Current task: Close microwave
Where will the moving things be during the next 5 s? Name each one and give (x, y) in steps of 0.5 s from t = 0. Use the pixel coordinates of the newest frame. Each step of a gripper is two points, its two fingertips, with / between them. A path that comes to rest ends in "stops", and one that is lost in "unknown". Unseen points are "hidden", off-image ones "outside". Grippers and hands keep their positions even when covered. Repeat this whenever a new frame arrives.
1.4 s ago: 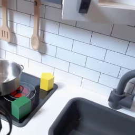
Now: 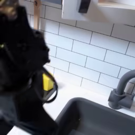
white microwave door: (98, 11) (98, 11) (98, 11) (98, 11) (99, 10) (99, 8) (100, 7) (101, 7) (102, 7) stops
black robot gripper: (1, 134)/(36, 134) (24, 116)/(59, 132) (50, 101)/(84, 115) (63, 91)/(96, 103) (70, 81)/(102, 91) (74, 70)/(104, 77) (79, 63)/(108, 68) (84, 58)/(112, 63) (89, 55)/(116, 59) (92, 52)/(119, 56) (93, 53)/(119, 56)

